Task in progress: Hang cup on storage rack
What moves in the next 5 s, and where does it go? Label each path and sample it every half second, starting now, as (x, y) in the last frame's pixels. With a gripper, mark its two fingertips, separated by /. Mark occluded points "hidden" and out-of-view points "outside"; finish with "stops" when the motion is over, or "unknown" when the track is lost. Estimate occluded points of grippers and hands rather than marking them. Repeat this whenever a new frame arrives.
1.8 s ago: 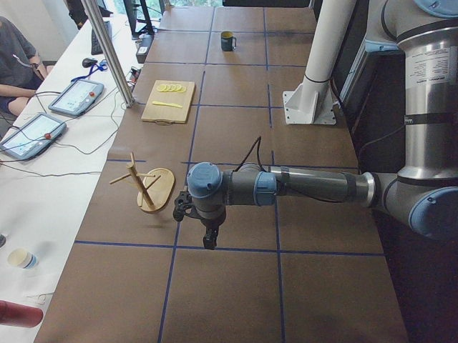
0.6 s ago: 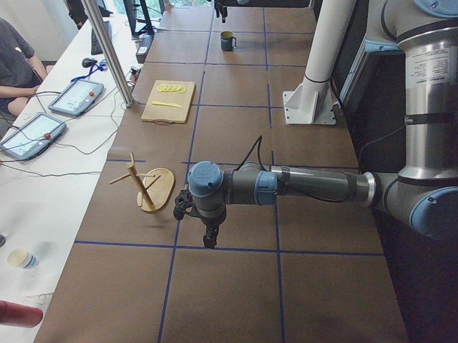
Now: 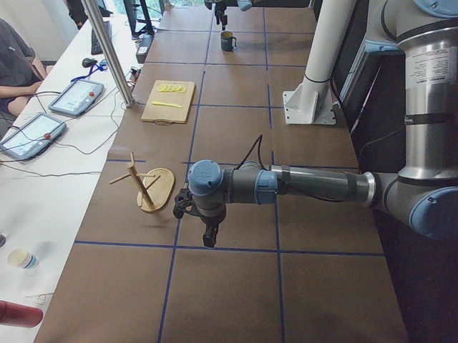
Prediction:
dark teal cup with yellow interior: (228, 41) (227, 41) (227, 41) (227, 41) (224, 41) (219, 41) (217, 54) (220, 67) (223, 79) (225, 91) (226, 99)
robot's right gripper: (223, 29)/(218, 23) (224, 34)/(219, 28) (226, 37)/(222, 34) (224, 37)/(223, 36) (221, 37)/(221, 37) (217, 37)/(217, 37) (217, 50)/(217, 49) (219, 63)/(219, 62) (225, 79)/(225, 78) (226, 92)/(227, 91) (228, 93)/(229, 92)

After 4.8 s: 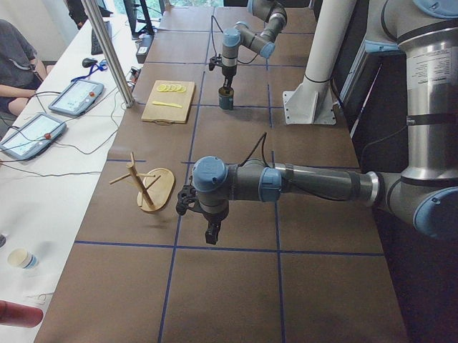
robot's left gripper: (215, 239)/(222, 214) (214, 238)/(221, 213) (212, 236)/(220, 211) (210, 233)/(218, 208) (199, 228)/(209, 204) (190, 222)/(201, 199) (185, 206)/(198, 185) (183, 179)/(202, 165) (189, 150)/(209, 142) (205, 126)/(221, 119) (221, 113)/(236, 107)
robot's right gripper: (228, 93)/(228, 92) (228, 94)/(229, 92) (222, 87)/(225, 79) (216, 71)/(217, 62) (209, 53)/(209, 45) (210, 34)/(207, 27) (220, 14)/(215, 8) (235, 2)/outside stops

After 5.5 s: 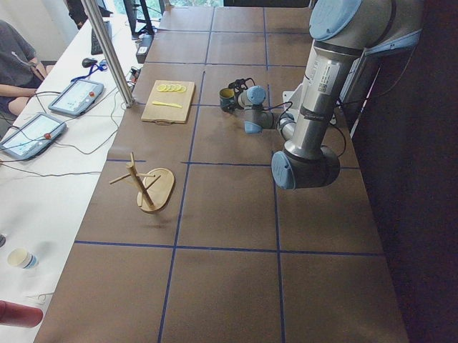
dark teal cup with yellow interior: (227, 100) (227, 99) (227, 98) (226, 96) (220, 92) (201, 92) (177, 93) (158, 97) (140, 106) (136, 118) (136, 131)
robot's left gripper: (227, 109)/(240, 103) (226, 107)/(239, 102) (229, 106)/(234, 103) (230, 104)/(233, 103) (228, 99)/(230, 97) (210, 100)/(211, 96) (188, 95)/(188, 90) (169, 91)/(166, 87) (148, 101)/(144, 98) (147, 113)/(144, 111) (149, 124)/(145, 122)

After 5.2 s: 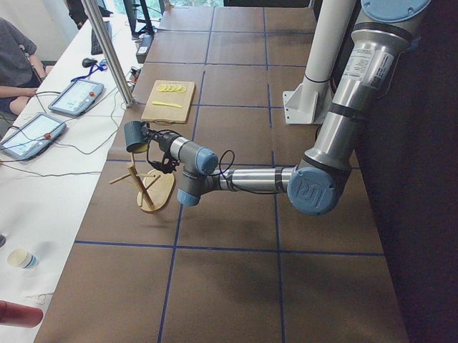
dark teal cup with yellow interior: (136, 136) (136, 145) (136, 153) (136, 158) stops
robot's left gripper: (147, 130)/(143, 128) (145, 142)/(141, 141) (146, 150)/(142, 149) (146, 154)/(142, 153) (152, 155)/(140, 152) (170, 158)/(154, 153) (192, 159)/(181, 147) (194, 171)/(193, 149) (181, 191)/(189, 169) (164, 217)/(178, 198) (148, 238)/(167, 223)

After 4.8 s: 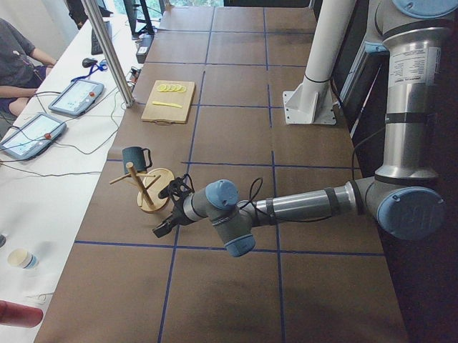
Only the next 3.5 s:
robot's left gripper: (156, 230)/(172, 214) (136, 242)/(158, 232) (155, 267)/(176, 251) (206, 265)/(213, 239) (214, 262)/(218, 235) (209, 260)/(214, 234) stops

